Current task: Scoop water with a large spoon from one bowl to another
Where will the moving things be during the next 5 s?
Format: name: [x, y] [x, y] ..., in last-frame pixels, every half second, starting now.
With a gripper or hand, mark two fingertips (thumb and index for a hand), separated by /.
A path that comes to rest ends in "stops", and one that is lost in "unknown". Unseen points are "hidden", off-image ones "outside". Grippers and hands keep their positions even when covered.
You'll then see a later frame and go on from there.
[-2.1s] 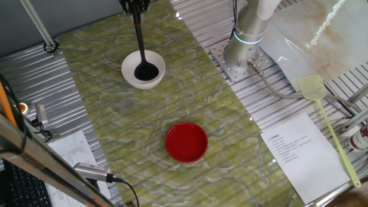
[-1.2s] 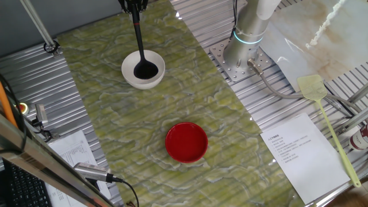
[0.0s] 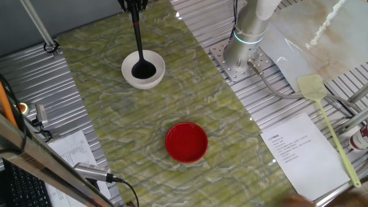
black ladle: [140, 44] [140, 42] [139, 39] [139, 38] [139, 36] stops
human hand on the left: [278, 205]/[289, 197] [259, 198]/[262, 188] stops
human hand on the right: outside outside [339, 187]/[343, 171] [338, 197]/[343, 186] [343, 197]/[347, 185] [343, 197]/[347, 185] [342, 199]/[346, 188] [340, 201]/[344, 190] outside outside outside
gripper: [138, 21]/[133, 22] [138, 19]/[133, 20] [136, 17]/[131, 18] [137, 15]/[132, 15] [135, 13]/[130, 14] stops

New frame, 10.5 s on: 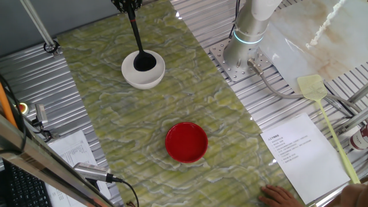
gripper: [134, 18]/[129, 19] [135, 18]/[130, 19] [135, 17]/[130, 18] [135, 17]/[130, 19] [136, 17]/[131, 18] [136, 17]/[131, 18] [135, 18]/[130, 19] [135, 20]/[130, 22] [136, 23]/[131, 24] [136, 24]/[131, 26] [137, 25]/[132, 27]

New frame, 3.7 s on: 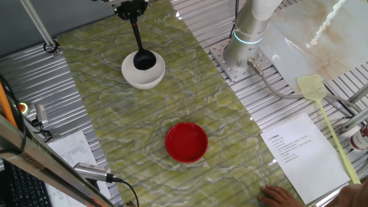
black ladle: [139, 41] [140, 41] [140, 42] [140, 42] [140, 43] [141, 44] [141, 45] [142, 46] [142, 47] [143, 48] hidden
human hand on the right: [340, 199]/[344, 187] [341, 199]/[346, 187] [342, 199]/[347, 187] [343, 198]/[348, 186] [343, 198]/[348, 186] [344, 198]/[348, 187] [344, 198]/[348, 187] [346, 196]/[350, 184] [350, 191]/[353, 179] [354, 186]/[357, 173] outside
gripper: [135, 21]/[130, 22] [136, 23]/[131, 24] [136, 25]/[131, 26] [137, 25]/[132, 27] [137, 25]/[132, 27] [136, 27]/[131, 29] [136, 30]/[131, 32] [136, 30]/[131, 32] [137, 32]/[132, 34] stops

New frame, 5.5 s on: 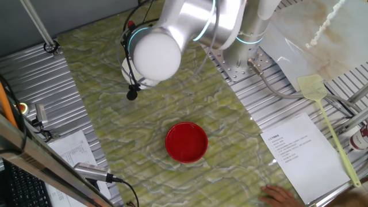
gripper: [138, 35]/[133, 38] [138, 36]/[133, 39] [139, 38]/[134, 40] [139, 39]/[134, 42] [139, 40]/[134, 43] [139, 41]/[134, 44] [139, 41]/[135, 44] [140, 42]/[135, 46] [140, 43]/[136, 46] [140, 41]/[136, 44] [139, 38]/[134, 41]

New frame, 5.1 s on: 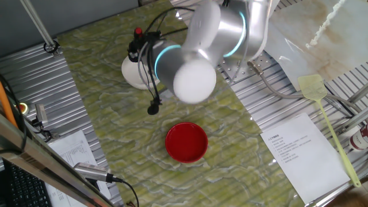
gripper: [139, 38]/[134, 41] [139, 35]/[134, 38] [136, 26]/[131, 28] [135, 20]/[129, 21] [133, 16]/[127, 17] [130, 14]/[125, 15] [127, 13]/[122, 15] [126, 15]/[121, 16] [128, 16]/[123, 18] [127, 19]/[122, 21] [127, 24]/[123, 26]

